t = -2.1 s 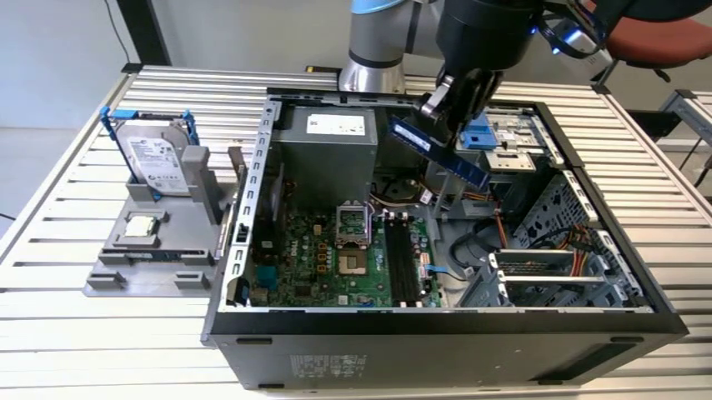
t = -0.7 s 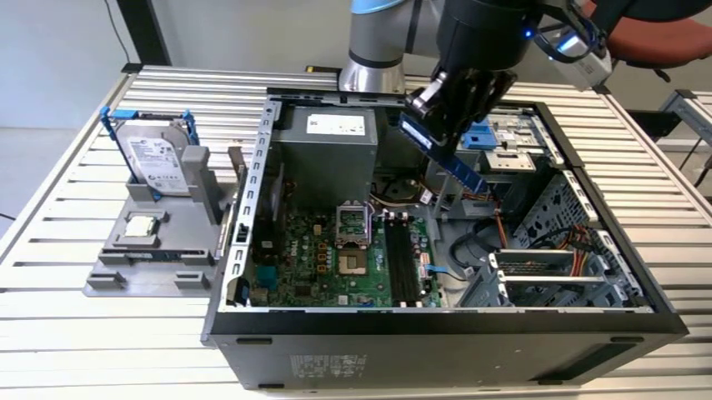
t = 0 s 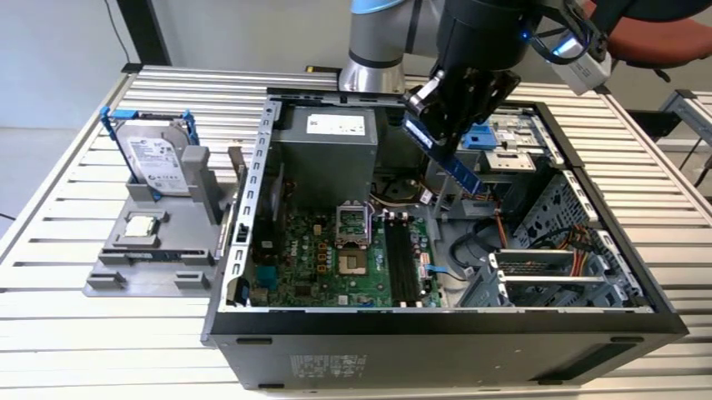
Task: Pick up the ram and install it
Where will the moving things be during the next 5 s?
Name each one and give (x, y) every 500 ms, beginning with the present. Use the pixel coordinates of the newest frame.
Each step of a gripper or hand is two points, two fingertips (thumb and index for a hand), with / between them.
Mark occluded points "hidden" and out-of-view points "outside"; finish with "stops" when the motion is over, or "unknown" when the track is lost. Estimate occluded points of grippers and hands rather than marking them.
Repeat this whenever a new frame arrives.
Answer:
blue RAM stick: (441, 154) (441, 155) (442, 156) (442, 156) (443, 157) (443, 158) (443, 159) (443, 159) (443, 160) (447, 163) (450, 166)

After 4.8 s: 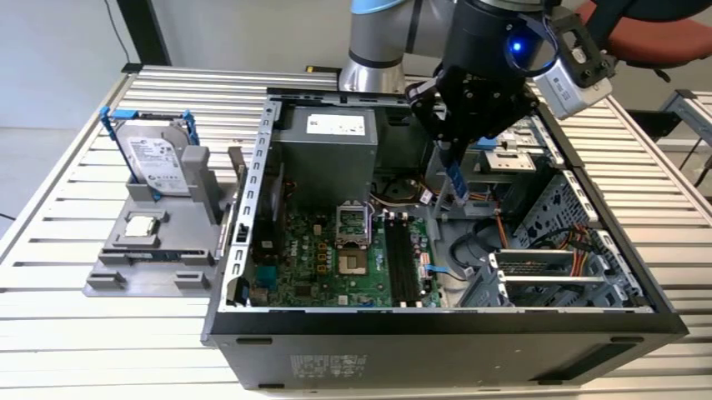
blue RAM stick: (449, 166) (450, 167) (451, 168) (452, 169) (453, 170) (453, 172) (451, 177) (448, 183) (446, 189) (444, 194) (442, 199)
gripper: (450, 161)/(450, 161) (453, 164)/(453, 164) (452, 166)/(452, 166) (454, 166)/(454, 166) (454, 166)/(454, 166) (454, 167)/(454, 167) (452, 171)/(452, 171) (450, 177)/(450, 177) (447, 182)/(447, 182) (446, 187)/(446, 187) (444, 192)/(444, 192)

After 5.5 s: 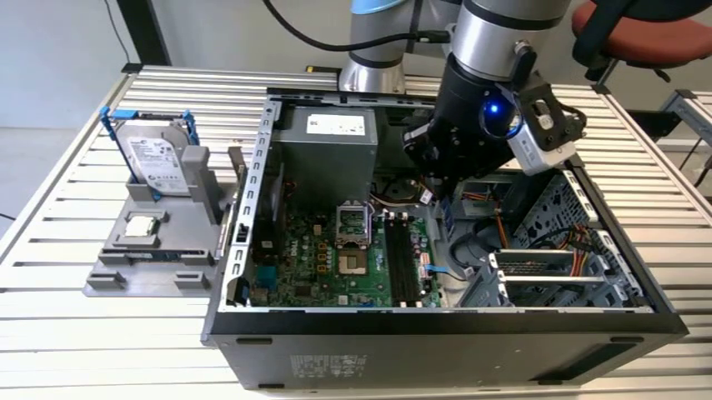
blue RAM stick: (441, 204) (439, 208) (438, 212) (437, 216) (434, 222) (432, 228) (431, 233) (429, 237) (428, 240) (426, 244) (425, 248)
gripper: (443, 194)/(443, 194) (442, 197)/(442, 197) (440, 201)/(440, 201) (438, 206)/(438, 206) (435, 212)/(435, 212) (434, 220)/(434, 220) (433, 226)/(433, 226) (432, 231)/(432, 231) (430, 234)/(430, 234) (428, 240)/(428, 240) (426, 244)/(426, 244)

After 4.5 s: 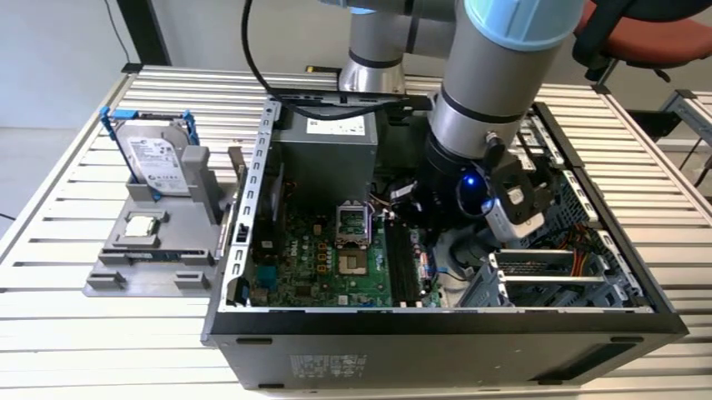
blue RAM stick: (426, 244) (425, 248) (423, 251) (422, 253) (421, 254) stops
gripper: (428, 240)/(428, 240) (426, 244)/(426, 244) (425, 247)/(425, 247) (423, 250)/(423, 250) (423, 252)/(423, 252) stops

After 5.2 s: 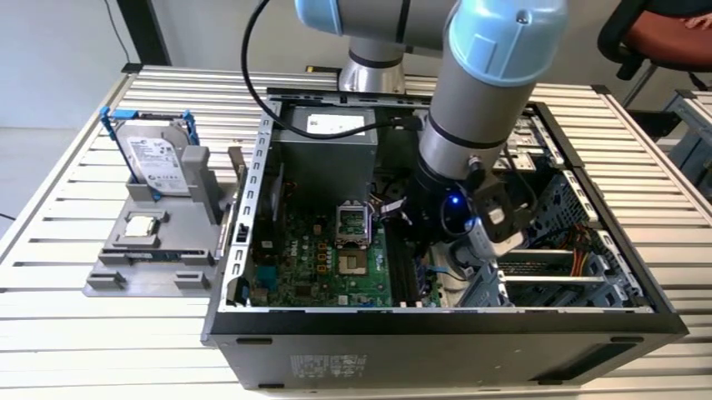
human hand: (705, 28)/(690, 27) outside outside outside outside (703, 38)/(682, 39) stops

